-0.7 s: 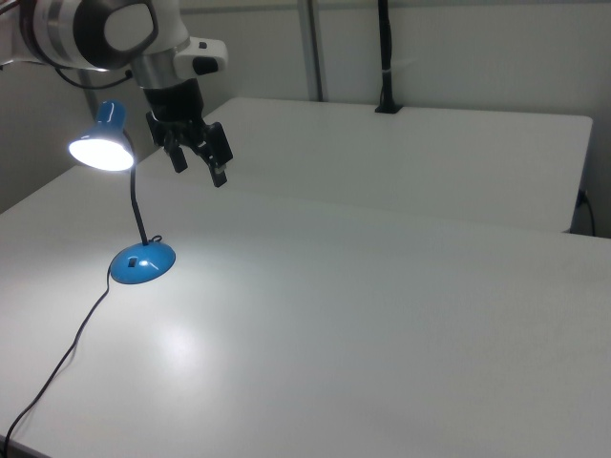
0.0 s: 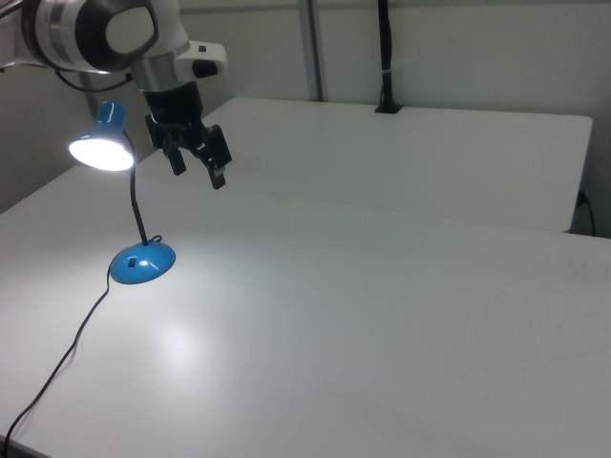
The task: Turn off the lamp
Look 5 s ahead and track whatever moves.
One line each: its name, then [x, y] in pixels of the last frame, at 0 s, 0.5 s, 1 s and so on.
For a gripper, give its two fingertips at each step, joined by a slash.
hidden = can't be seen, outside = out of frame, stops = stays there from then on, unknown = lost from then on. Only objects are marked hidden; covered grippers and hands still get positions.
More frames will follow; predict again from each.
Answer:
gripper: [219, 186]/[183, 174] [218, 186]/[183, 174] [217, 192]/[174, 185] [186, 193]/[140, 189] [143, 220]/[114, 220] [121, 248]/[120, 248] [117, 262]/[116, 262] [129, 265]/[128, 265] stops

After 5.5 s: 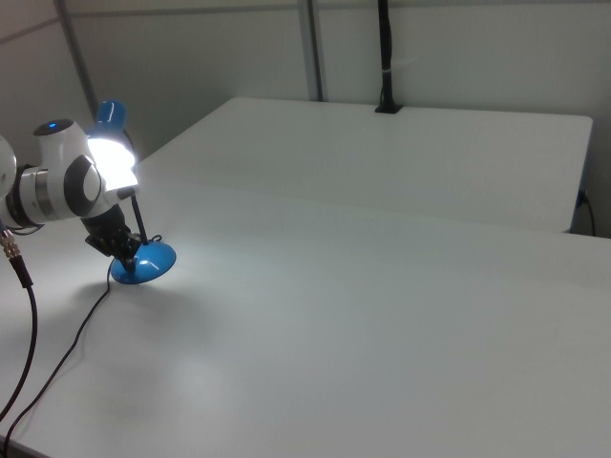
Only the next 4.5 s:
gripper: [132, 267]/[132, 267] [134, 268]/[133, 268] [135, 267]/[135, 267] [136, 266]/[136, 266] [136, 262]/[135, 262] [135, 266]/[135, 266] [132, 271]/[132, 271] [106, 283]/[98, 283] [140, 233]/[103, 236] [204, 195]/[169, 190]

